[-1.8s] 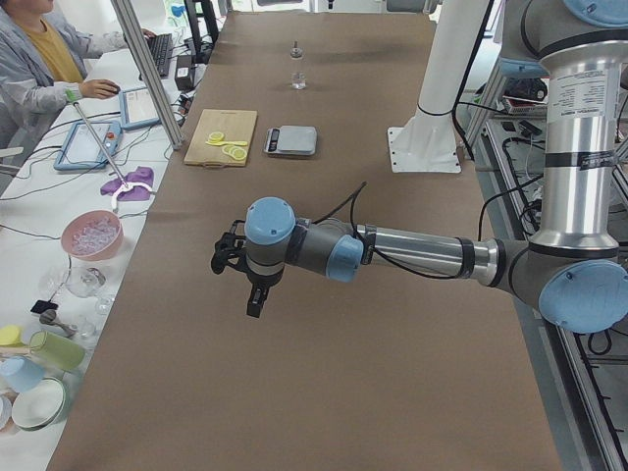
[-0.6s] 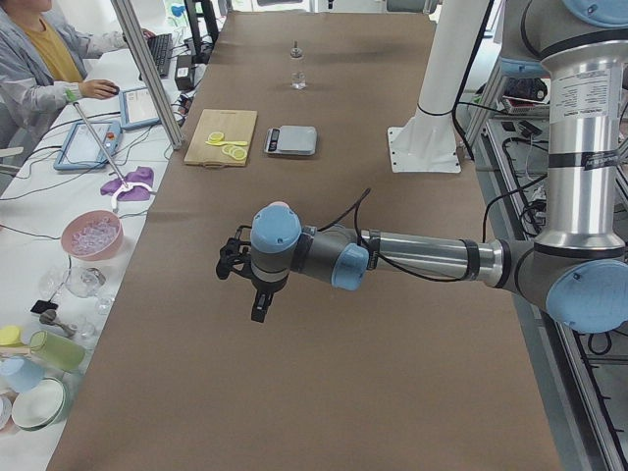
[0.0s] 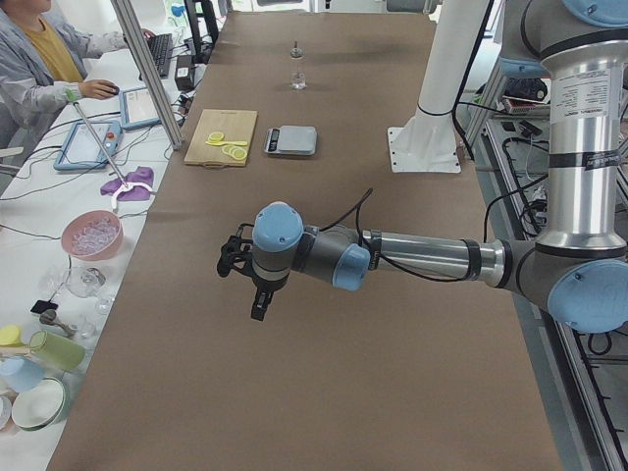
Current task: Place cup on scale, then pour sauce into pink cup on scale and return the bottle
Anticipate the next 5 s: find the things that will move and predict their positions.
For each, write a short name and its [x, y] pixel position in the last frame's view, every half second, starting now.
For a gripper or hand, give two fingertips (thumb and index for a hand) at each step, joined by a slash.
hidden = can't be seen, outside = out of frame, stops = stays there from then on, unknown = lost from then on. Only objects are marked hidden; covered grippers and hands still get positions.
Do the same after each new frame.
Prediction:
pink cup: hidden hidden hidden hidden hidden hidden [279, 217] [279, 217] [279, 217] [278, 203] [277, 183]
robot's left gripper: [260, 312]/[272, 279] [264, 308]/[276, 275] [268, 295]/[280, 263] [272, 275]/[279, 244] [276, 247]/[282, 221] [281, 229]/[286, 207] [284, 227]/[288, 209] [281, 224]/[284, 208] [279, 227]/[282, 213] [281, 226]/[283, 218] [279, 214]/[279, 214]

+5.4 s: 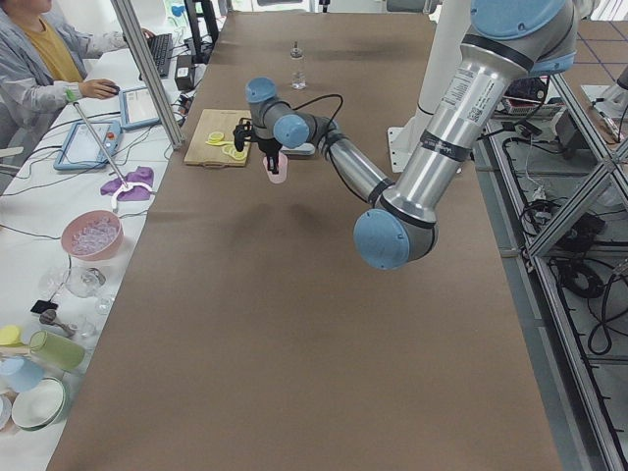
pink cup: [276, 168] [283, 153] [289, 137] [295, 126] stops
hand on the right: [146, 38]/[156, 35] [146, 38]/[156, 35] [146, 38]/[156, 35] [146, 38]/[156, 35] [146, 38]/[156, 35] [146, 38]/[156, 35] [141, 50]/[151, 48] [134, 66]/[144, 66] [130, 70]/[140, 68] [130, 60]/[140, 57] [130, 48]/[140, 45]
robot's left gripper: [276, 175]/[276, 174] [293, 134]/[293, 133] [297, 117]/[297, 116] [295, 134]/[295, 134] [297, 133]/[297, 133] [297, 131]/[297, 130] [296, 134]/[297, 121] [296, 126]/[297, 109] [290, 142]/[295, 123] [285, 153]/[290, 134] [283, 158]/[286, 138]
robot's right gripper: [325, 11]/[321, 4] [325, 11]/[321, 4] [325, 11]/[321, 4] [325, 11]/[321, 4] [325, 11]/[321, 4] [325, 11]/[321, 4] [325, 12]/[321, 4] [323, 13]/[319, 5] [315, 26]/[308, 19] [309, 42]/[299, 37] [309, 45]/[295, 39]

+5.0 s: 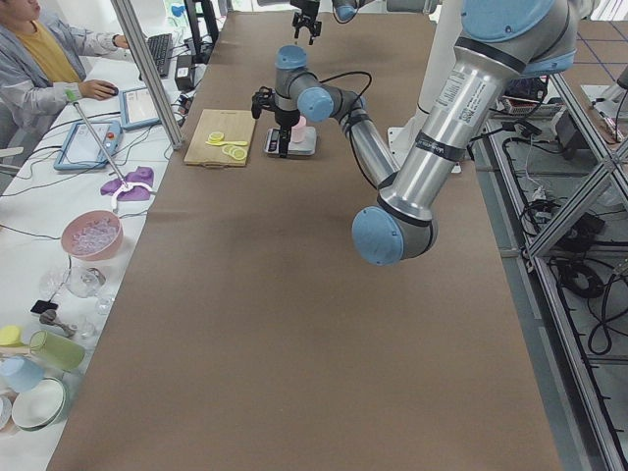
hand on the right: [129, 48]/[139, 45] [138, 44]/[148, 40] [146, 39]/[156, 35] stops
robot's left gripper: [283, 158]/[286, 138] [281, 160]/[285, 141] [278, 159]/[281, 140] [278, 157]/[280, 137] [278, 153]/[280, 134] [278, 150]/[280, 130] stops
robot's right gripper: [309, 45]/[296, 38] [303, 53]/[289, 47] [305, 61]/[291, 56] [306, 62]/[293, 57] [306, 62]/[292, 57] [308, 69]/[296, 65] [304, 72]/[292, 68] [303, 78]/[292, 73] [303, 80]/[293, 75] [300, 81]/[291, 76] [294, 83]/[285, 78]

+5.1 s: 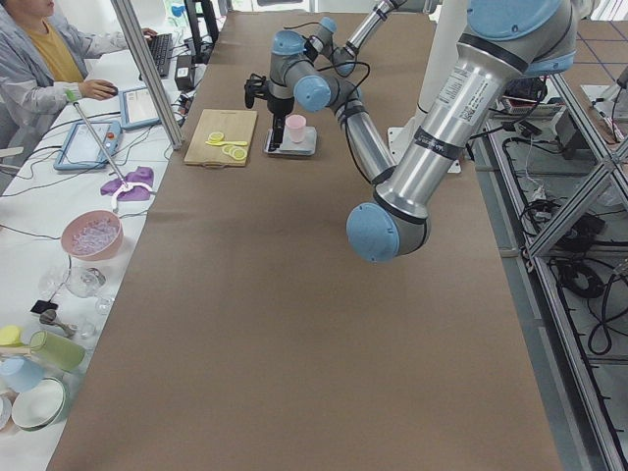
clear glass sauce bottle: hidden hidden hidden [297, 81] [297, 84] [296, 88] [295, 91] [294, 93] stops
robot's left gripper: [276, 147]/[277, 127] [271, 148]/[270, 128] [268, 154]/[267, 133] [263, 169]/[265, 149] [261, 188]/[265, 167] [264, 204]/[269, 182] stops
robot's right gripper: [293, 85]/[284, 80] [291, 97]/[280, 92] [290, 98]/[279, 92] [296, 98]/[284, 91] [300, 97]/[288, 89] [300, 97]/[288, 90] [303, 98]/[290, 91] [304, 95]/[290, 88] [301, 93]/[288, 86] [299, 89]/[286, 82] [299, 86]/[285, 80]

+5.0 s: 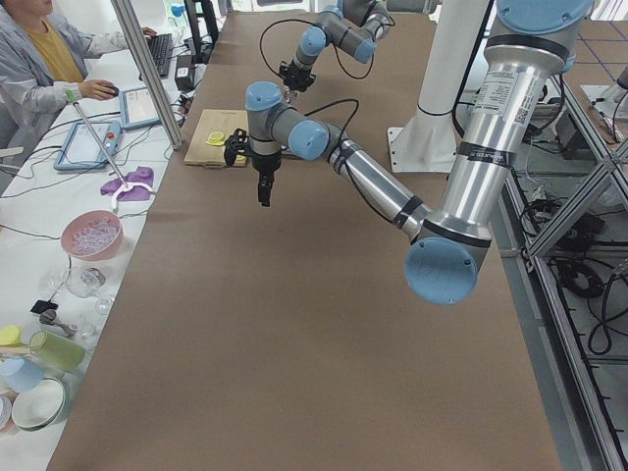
clear glass sauce bottle: [289, 93] [288, 93] [287, 94] [287, 94] [288, 95] [290, 96] [291, 89] [289, 75] [290, 65] [292, 55] [293, 46]
hand on the left: [110, 86]/[119, 90] [110, 86]/[119, 90] [110, 86]/[119, 90] [110, 86]/[119, 90] [110, 86]/[119, 90] [110, 86]/[119, 90] [106, 82]/[114, 86] [98, 72]/[105, 75] [86, 81]/[92, 85] [74, 94]/[79, 99] [62, 106]/[67, 113]
hand on the right: [148, 38]/[157, 35] [148, 38]/[157, 35] [148, 38]/[157, 35] [148, 38]/[157, 35] [148, 38]/[157, 35] [148, 38]/[157, 35] [148, 38]/[157, 35] [148, 38]/[157, 34] [140, 37]/[148, 34] [130, 36]/[138, 34] [120, 36]/[127, 34]
robot's left gripper: [266, 205]/[271, 183] [266, 205]/[270, 183] [266, 205]/[270, 183] [266, 205]/[271, 183] [266, 205]/[271, 182] [266, 203]/[271, 181] [266, 201]/[270, 179] [265, 199]/[270, 176] [265, 196]/[269, 174] [264, 191]/[269, 169] [261, 183]/[266, 160]
robot's right gripper: [299, 86]/[285, 80] [297, 83]/[283, 77] [298, 83]/[284, 78] [297, 81]/[283, 77] [297, 82]/[283, 77] [298, 93]/[284, 87] [298, 94]/[285, 88] [296, 86]/[283, 80] [296, 68]/[283, 64] [299, 56]/[289, 51] [294, 55]/[286, 50]

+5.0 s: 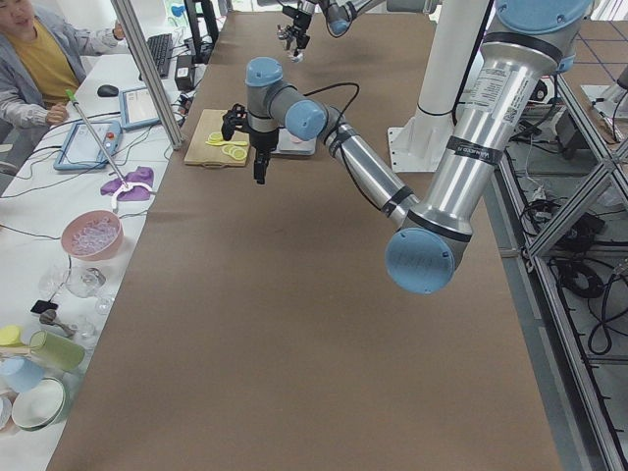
clear glass sauce bottle: [293, 46] [292, 45] [291, 43] [291, 44] [294, 49] [297, 55] [298, 57] [300, 57] stops
hand on the right: [121, 35]/[128, 33] [108, 50]/[115, 48] [94, 64]/[103, 62] [85, 74]/[95, 73] [89, 74]/[98, 74] stops
robot's left gripper: [261, 183]/[267, 161] [259, 176]/[265, 154] [259, 169]/[266, 148] [260, 165]/[267, 144] [261, 162]/[269, 141] [261, 161]/[269, 140] [262, 160]/[270, 139] stops
robot's right gripper: [295, 55]/[287, 50] [293, 52]/[286, 48] [292, 51]/[285, 46] [293, 56]/[286, 51] [298, 65]/[290, 61] [300, 67]/[292, 63] [302, 67]/[294, 64] [303, 67]/[295, 63] [310, 63]/[298, 58] [321, 57]/[309, 52] [324, 51]/[314, 46]

